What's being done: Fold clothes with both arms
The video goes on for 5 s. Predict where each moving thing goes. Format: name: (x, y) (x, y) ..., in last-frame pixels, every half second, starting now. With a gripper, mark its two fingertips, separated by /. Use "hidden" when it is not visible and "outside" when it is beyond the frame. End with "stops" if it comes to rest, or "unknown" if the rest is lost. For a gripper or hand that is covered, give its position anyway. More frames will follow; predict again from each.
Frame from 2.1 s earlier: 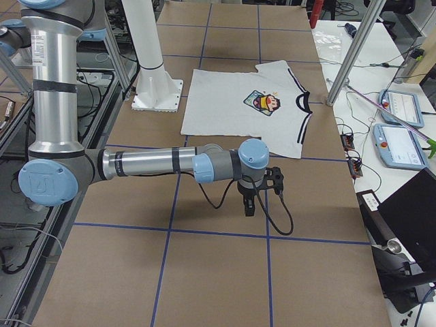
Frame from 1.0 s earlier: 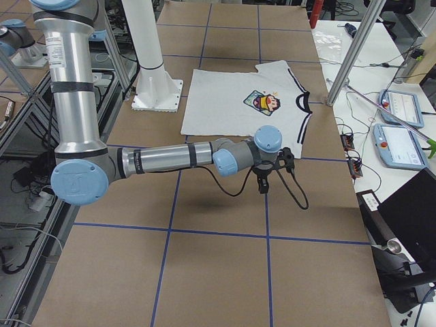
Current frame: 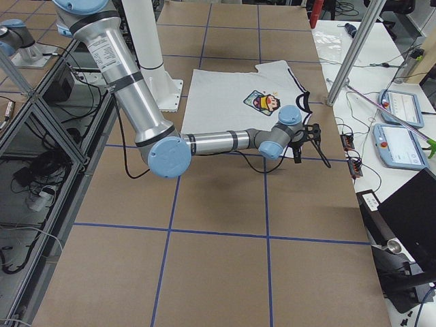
robot's left gripper: outside outside outside outside outside outside outside outside (262, 2)/(259, 6) (269, 24)/(267, 26) (274, 45)/(273, 49)
robot's right gripper: (298, 145)/(299, 161) (298, 146)/(297, 161) (300, 149)/(299, 163) (302, 151)/(301, 161) (300, 153)/(300, 154) (299, 132)/(299, 132) (301, 114)/(301, 114) (299, 109)/(298, 112) (293, 99)/(291, 112) (275, 105)/(271, 120) (263, 107)/(259, 123)

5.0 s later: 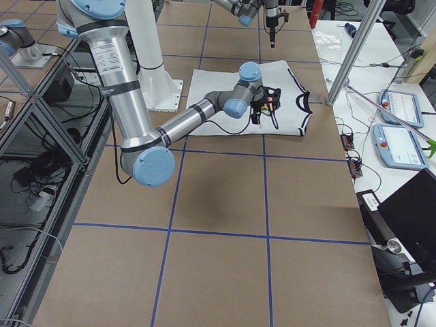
robot's left gripper: (273, 43)/(272, 47) (279, 54)/(280, 59) (283, 57)/(283, 61) (282, 59)/(282, 63) (281, 61)/(281, 64) (283, 63)/(283, 63) (284, 66)/(284, 67) (286, 79)/(286, 79) (285, 76)/(286, 79) (266, 65)/(267, 66) (253, 62)/(254, 63)
robot's right gripper: (263, 107)/(259, 123) (261, 104)/(257, 120) (261, 103)/(257, 120) (261, 106)/(257, 122) (261, 106)/(258, 123) (263, 107)/(259, 124) (263, 107)/(259, 124) (263, 109)/(259, 126) (260, 106)/(256, 122) (244, 103)/(238, 118) (215, 103)/(205, 116)

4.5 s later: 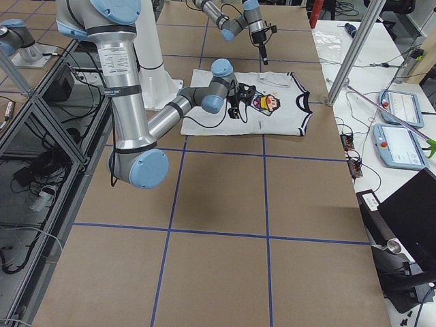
robot's left gripper: (265, 64)/(265, 65) (253, 62)/(254, 63) (252, 63)/(253, 63) (252, 64)/(252, 64) (252, 64)/(252, 64) (252, 64)/(252, 64) (243, 68)/(245, 69) (218, 63)/(220, 65) (201, 63)/(204, 66) (197, 66)/(200, 71) (196, 67)/(199, 71)
robot's right gripper: (242, 103)/(236, 118) (213, 103)/(203, 116) (193, 115)/(182, 125) (190, 123)/(179, 132) (189, 127)/(179, 134) (186, 130)/(183, 132) (184, 128)/(184, 128) (185, 125)/(184, 125) stops

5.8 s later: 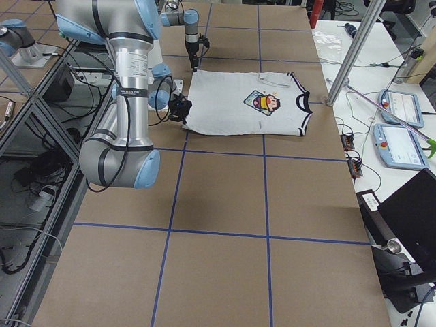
white printed T-shirt: (246, 104) (246, 103) (245, 102) (241, 101) (237, 99) (247, 99) (257, 99) (265, 100) stops
robot's left gripper: (193, 69)/(196, 72) (194, 71)/(195, 72) (193, 69)/(193, 69) (187, 58)/(187, 58) (192, 51)/(192, 51) (230, 53)/(230, 53) (257, 48)/(257, 49) (274, 55)/(274, 55) (280, 61)/(280, 62) (281, 64)/(281, 64) (281, 62)/(283, 64)
robot's right gripper: (185, 124)/(185, 124) (186, 124)/(185, 124) (185, 123)/(185, 124) (177, 117)/(177, 117) (188, 107)/(187, 107) (217, 102)/(217, 102) (254, 110)/(254, 110) (274, 118)/(274, 119) (287, 123)/(287, 123) (293, 127)/(293, 127) (293, 118)/(291, 124)

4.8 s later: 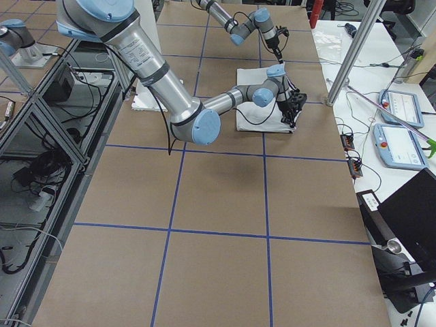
white printed T-shirt: (267, 101) (267, 101) (267, 101) (267, 101) (267, 101) (267, 100) (255, 104) (241, 108) (226, 110) (211, 113) (211, 113)
robot's left gripper: (281, 64)/(282, 64) (281, 61)/(283, 64) (281, 61)/(283, 64) (281, 61)/(283, 64) (281, 61)/(283, 64) (281, 61)/(283, 64) (279, 61)/(280, 63) (257, 58)/(259, 58) (240, 55)/(243, 54) (223, 68)/(228, 69) (215, 73)/(220, 77)
robot's right gripper: (293, 125)/(293, 126) (282, 107)/(276, 119) (257, 111)/(248, 124) (247, 122)/(237, 133) (243, 125)/(238, 132) (241, 125)/(241, 125) (225, 115)/(224, 116) (185, 108)/(185, 108) (162, 102)/(158, 105) (191, 86)/(179, 96) (218, 89)/(208, 100)

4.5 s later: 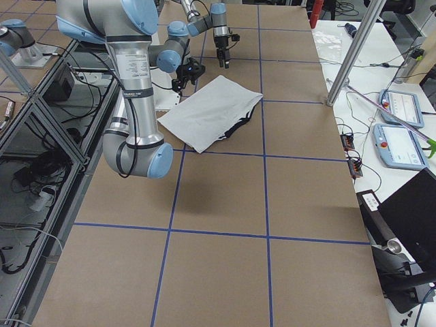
white printed T-shirt: (211, 113) (211, 113) (211, 113) (211, 113) (211, 113) (211, 113) (216, 110) (230, 103) (239, 101) (244, 102) (249, 102)
robot's left gripper: (222, 68)/(227, 70) (215, 73)/(220, 77) (214, 74)/(219, 79) (216, 76)/(220, 79) (218, 76)/(221, 80) (220, 78)/(220, 79) (230, 74)/(230, 74) (259, 69)/(259, 69) (278, 78)/(278, 78) (285, 82)/(285, 82) (290, 81)/(290, 81)
robot's right gripper: (194, 86)/(182, 96) (219, 90)/(209, 101) (225, 92)/(215, 104) (225, 93)/(215, 105) stops

